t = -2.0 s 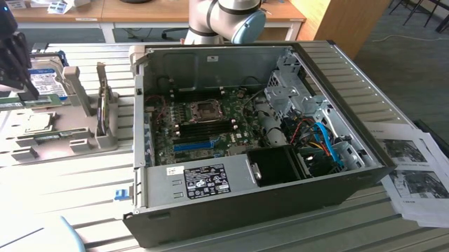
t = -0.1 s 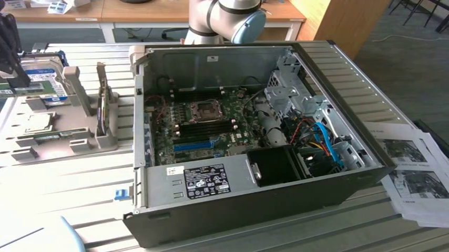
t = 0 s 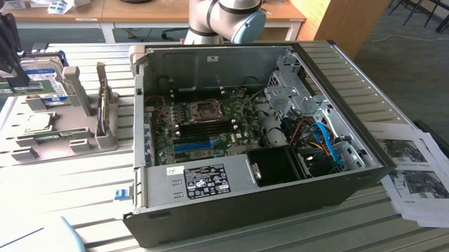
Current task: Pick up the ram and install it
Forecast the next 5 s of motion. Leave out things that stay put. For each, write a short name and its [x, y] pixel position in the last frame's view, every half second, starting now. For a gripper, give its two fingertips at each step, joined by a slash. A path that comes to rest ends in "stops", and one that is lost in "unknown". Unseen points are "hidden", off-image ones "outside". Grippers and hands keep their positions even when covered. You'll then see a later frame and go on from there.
green RAM stick: [11, 89] [9, 86] [6, 83] [4, 80] [1, 77] [0, 76] [0, 76] [2, 76] [5, 75] [7, 75] [9, 75]
black robot gripper: [20, 87]/[20, 85] [18, 84]/[19, 82] [16, 81]/[17, 79] [14, 78]/[14, 76] [11, 75]/[12, 73] [11, 74]/[11, 72] [11, 74]/[12, 71] [13, 74]/[14, 71] [16, 74]/[17, 71] [18, 73]/[19, 71] [21, 73]/[22, 71]

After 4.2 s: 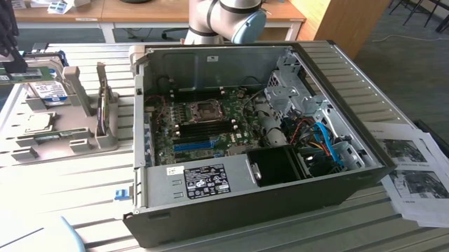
green RAM stick: [6, 75] [8, 75] [10, 75] [13, 75] [15, 75] [17, 75] [19, 75] [22, 75] [24, 75] [26, 75] [28, 75]
black robot gripper: [17, 74]/[18, 71] [19, 73]/[20, 71] [22, 73]/[23, 71] [25, 73]/[25, 71] [27, 73]/[28, 71] [30, 73]/[30, 71] [32, 73]/[33, 71] [35, 73]/[35, 71] [37, 73]/[38, 70] [40, 72]/[40, 70] [42, 72]/[43, 70]

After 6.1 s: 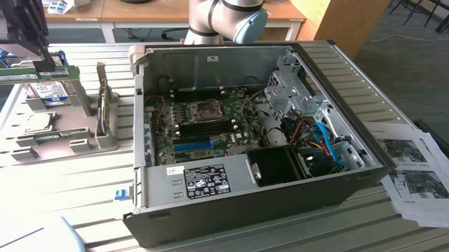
green RAM stick: [32, 74] [33, 74] [35, 74] [37, 74] [39, 74] [42, 74] [44, 74] [46, 74] [49, 74] [52, 74] [54, 74]
black robot gripper: [46, 72]/[47, 70] [48, 72]/[49, 70] [51, 72]/[51, 70] [52, 72]/[53, 70] [55, 71]/[55, 69] [58, 71]/[58, 69] [60, 71]/[61, 69] [63, 71]/[64, 69] [67, 71]/[67, 69] [69, 71]/[70, 69] [72, 71]/[72, 69]

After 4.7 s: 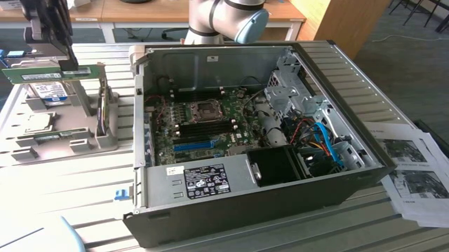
green RAM stick: [53, 74] [55, 74] [58, 74] [61, 74] [65, 74] [68, 73] [72, 73] [75, 73] [79, 73] [83, 73] [88, 73]
black robot gripper: [70, 71]/[71, 69] [73, 71]/[73, 69] [76, 71]/[76, 69] [79, 70]/[79, 68] [82, 70]/[82, 68] [85, 70]/[86, 68] [89, 70]/[89, 68] [92, 70]/[93, 67] [96, 69]/[97, 67] [100, 69]/[101, 67] [105, 69]/[105, 67]

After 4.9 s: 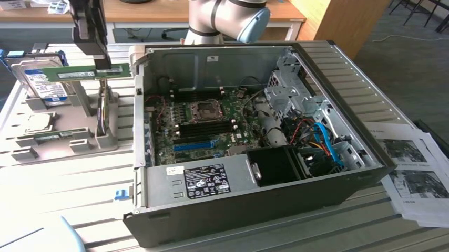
green RAM stick: [87, 73] [91, 73] [95, 72] [99, 72] [102, 72] [106, 72] [111, 71] [115, 71] [119, 71] [124, 71] [128, 71]
black robot gripper: [104, 69]/[105, 67] [108, 69]/[108, 67] [112, 69]/[112, 67] [115, 69]/[116, 67] [119, 69]/[120, 67] [123, 69]/[124, 67] [127, 68]/[128, 66] [130, 68]/[131, 66] [135, 68]/[136, 66] [140, 68]/[140, 66] [144, 68]/[145, 66]

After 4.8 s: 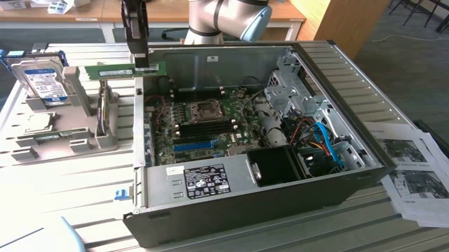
green RAM stick: [127, 71] [130, 71] [134, 71] [137, 70] [141, 70] [143, 70] [148, 70] [154, 70] [160, 69] [166, 69] [169, 69]
black robot gripper: [142, 68]/[143, 66] [146, 67]/[147, 65] [150, 67]/[150, 65] [153, 67]/[153, 65] [157, 67]/[157, 65] [159, 67]/[159, 65] [165, 67]/[165, 65] [171, 67]/[171, 64] [177, 66]/[177, 64] [182, 66]/[182, 64] [186, 66]/[186, 64]

